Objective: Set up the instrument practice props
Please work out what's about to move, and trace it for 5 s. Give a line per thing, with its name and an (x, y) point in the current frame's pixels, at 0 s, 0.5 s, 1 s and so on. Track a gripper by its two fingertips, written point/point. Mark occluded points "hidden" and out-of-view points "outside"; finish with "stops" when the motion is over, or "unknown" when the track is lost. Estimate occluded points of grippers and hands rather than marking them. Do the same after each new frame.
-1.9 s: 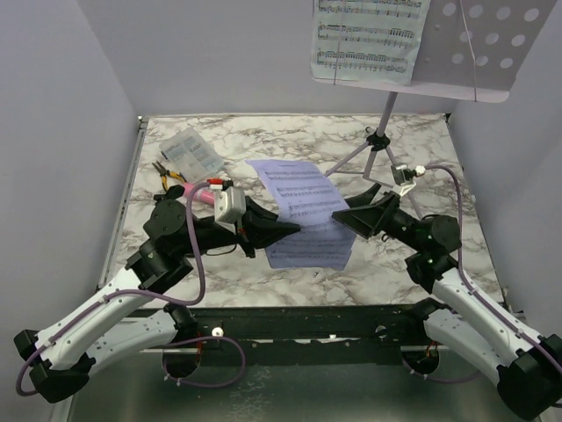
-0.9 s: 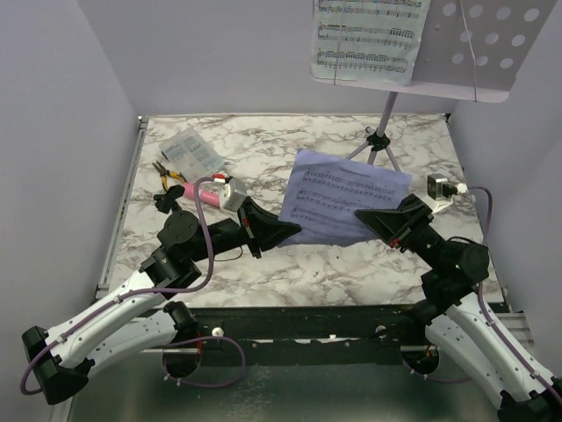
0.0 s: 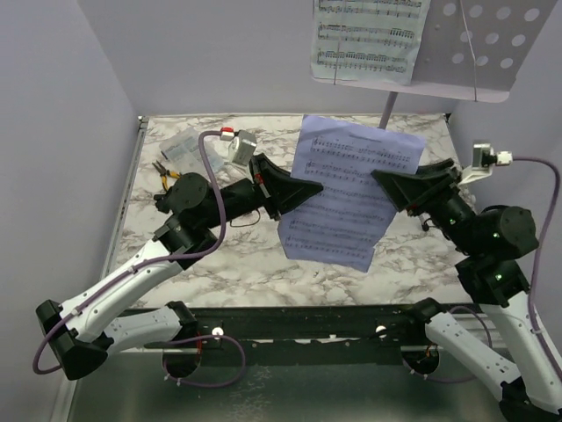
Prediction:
purple sheet music: (346, 191) (372, 116) (393, 62) (379, 51) (371, 44) (380, 41) (395, 38) (414, 39) (433, 41) (440, 38) (448, 40)
robot's left gripper: (322, 184)/(322, 184) (351, 111)/(351, 111) (373, 70)/(373, 70) (356, 41)/(356, 41) (347, 35)/(347, 35) (363, 22)/(363, 22) (375, 13)/(375, 13) (389, 15)/(389, 15) (402, 21)/(402, 21) (409, 23)/(409, 23) (408, 20)/(417, 32)
robot's right gripper: (375, 167)/(380, 162) (451, 74)/(483, 78) (451, 42)/(486, 43) (465, 34)/(500, 35) (468, 37)/(483, 37) (475, 32)/(478, 32) (474, 37)/(474, 37) (470, 40)/(470, 40) (468, 47)/(468, 47) stops

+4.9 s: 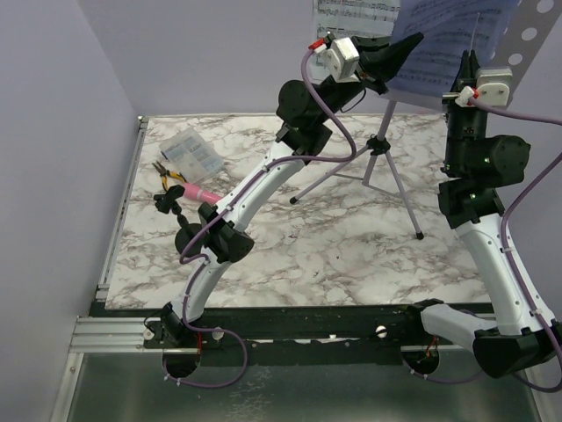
robot's left gripper: (416, 29)/(416, 29) (383, 16)/(409, 43) (374, 15)/(387, 26) (391, 15)/(396, 19) (387, 17)/(401, 28) (382, 12)/(406, 31) (375, 28)/(400, 53) (339, 86)/(361, 104) (276, 147)/(305, 164) (239, 156)/(272, 165) (238, 154)/(271, 162)
robot's right gripper: (467, 49)/(467, 49) (467, 49)/(467, 49) (465, 49)/(465, 49) (458, 50)/(458, 50) (457, 49)/(458, 49) (446, 53)/(466, 50) (442, 81)/(485, 77) (420, 156)/(456, 153) (345, 202)/(365, 207) (303, 193)/(324, 207) (302, 186)/(316, 195)

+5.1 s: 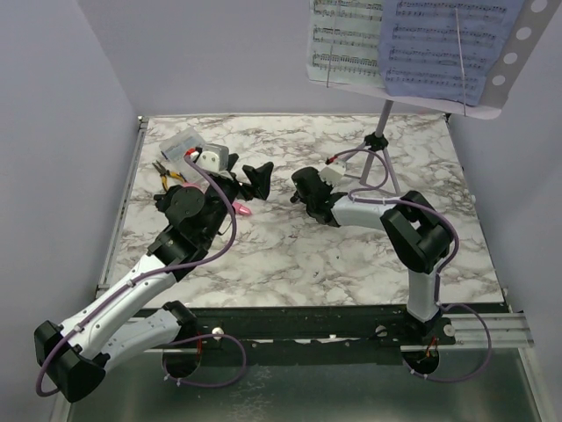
purple sheet music: (446, 47) (447, 45) (469, 46) (486, 47) (486, 47) (486, 47) (486, 47) (498, 47) (493, 41) (486, 36) (494, 35)
tripod music stand: (397, 103) (398, 101) (412, 103) (423, 105) (423, 105) (423, 105) (423, 105) (434, 108) (432, 104) (429, 100) (437, 103)
white sheet music: (362, 40) (362, 41) (379, 49) (395, 54) (395, 54) (395, 54) (395, 54) (412, 59) (417, 59) (425, 59) (445, 62)
robot's left gripper: (238, 154)/(272, 162) (240, 155)/(274, 163) (244, 156)/(277, 164) (247, 157)/(279, 166) (247, 157)/(279, 166) (247, 157)/(279, 166) (247, 157)/(279, 166) (249, 158)/(280, 167) (253, 159)/(284, 169) (256, 161)/(287, 172) (257, 162)/(288, 173)
robot's right gripper: (303, 186)/(313, 192) (307, 193)/(309, 193) (325, 208)/(327, 208) (346, 211)/(364, 217) (360, 187)/(379, 200) (357, 189)/(372, 199) (361, 183)/(366, 185) (373, 186)/(376, 187) (378, 182)/(381, 182) (385, 180)/(387, 179) (389, 187)/(407, 184)

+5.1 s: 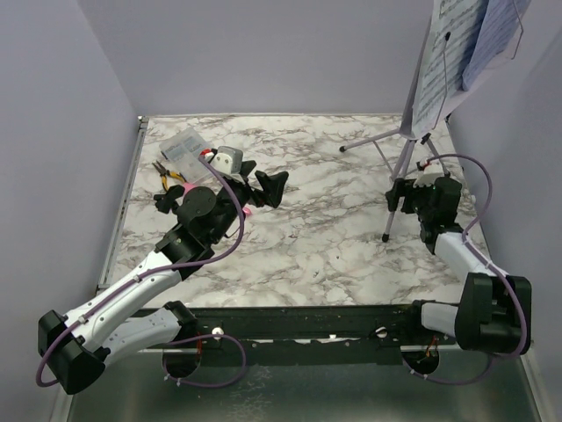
purple sheet music: (494, 35) (503, 35) (513, 36) (524, 39) stops
tripod music stand: (438, 104) (445, 107) (451, 111) (456, 114) stops
white sheet music: (449, 62) (465, 66) (482, 70) (499, 78) stops
robot's left gripper: (257, 162)/(288, 173) (259, 163)/(290, 173) (261, 164)/(292, 175) (261, 164)/(292, 175) (261, 164)/(292, 175) (262, 164)/(292, 175) (267, 163)/(298, 172) (208, 162)/(244, 163) (167, 177)/(203, 178) (169, 188)/(203, 191) (178, 193)/(211, 196)
robot's right gripper: (386, 193)/(410, 190) (400, 206)/(421, 210) (420, 207)/(445, 219) (427, 209)/(457, 224) (405, 199)/(436, 209) (372, 203)/(398, 209) (329, 222)/(351, 221) (279, 218)/(296, 210) (194, 214)/(201, 195) (170, 216)/(173, 199) (175, 224)/(177, 216)

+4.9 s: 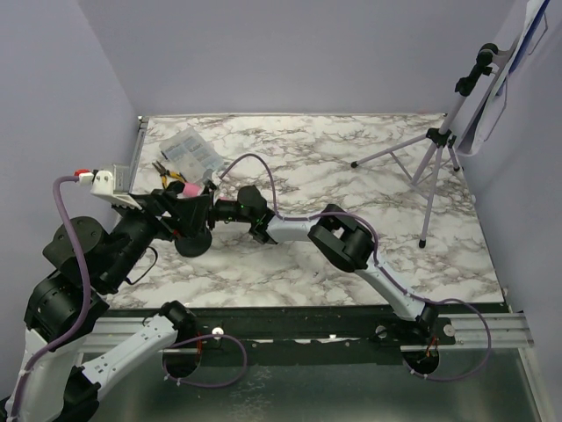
black microphone stand: (184, 222) (189, 222) (253, 216) (285, 213) stops
pink microphone: (213, 200) (213, 200) (213, 200) (213, 200) (213, 200) (214, 199) (214, 200) (213, 202) (230, 178) (250, 159) (278, 168)
robot's left gripper: (177, 192)/(210, 196) (180, 192)/(212, 196) (195, 194)/(227, 196) (223, 210)/(254, 204) (195, 206)/(213, 182) (196, 211)/(208, 187) (201, 203)/(207, 189) (204, 200)/(207, 193) (204, 168)/(210, 161) (248, 137)/(253, 137) (285, 156)/(288, 159)
robot's right gripper: (177, 225)/(179, 215) (178, 215)/(178, 214) (251, 203)/(255, 201) (278, 203)/(283, 200) (267, 208)/(291, 196) (282, 239)/(303, 225) (294, 243)/(317, 229) (292, 246)/(315, 232) (293, 243)/(315, 230) (279, 243)/(296, 227) (276, 225)/(290, 213)

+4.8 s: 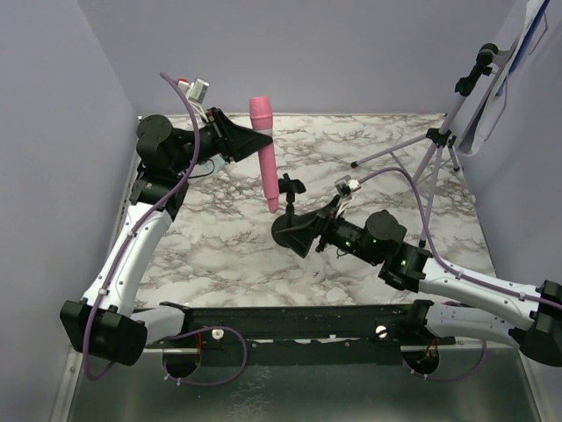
black microphone stand: (289, 213) (289, 213) (289, 213) (289, 213) (289, 213) (292, 223) (292, 232) stops
pink microphone: (266, 153) (298, 192) (322, 188) (353, 189) (348, 194) (343, 194) (346, 194) (340, 197) (348, 195) (338, 197) (323, 201)
robot's left gripper: (266, 134)/(270, 136) (300, 175)/(304, 179) (298, 172)/(306, 180) (269, 177)/(292, 185) (281, 187)/(293, 191) (285, 200)/(289, 201) (279, 205)/(297, 215) (275, 197)/(288, 225) (284, 191)/(287, 222) (295, 197)/(292, 225) (296, 207)/(295, 213)
robot's right gripper: (277, 232)/(292, 219) (282, 221)/(288, 214) (292, 225)/(296, 220) (337, 218)/(343, 217) (328, 225)/(335, 223) (326, 223)/(333, 221) (328, 223)/(335, 221) (325, 227)/(332, 224) (330, 226)/(337, 223) (324, 227)/(331, 223) (315, 232)/(321, 225)

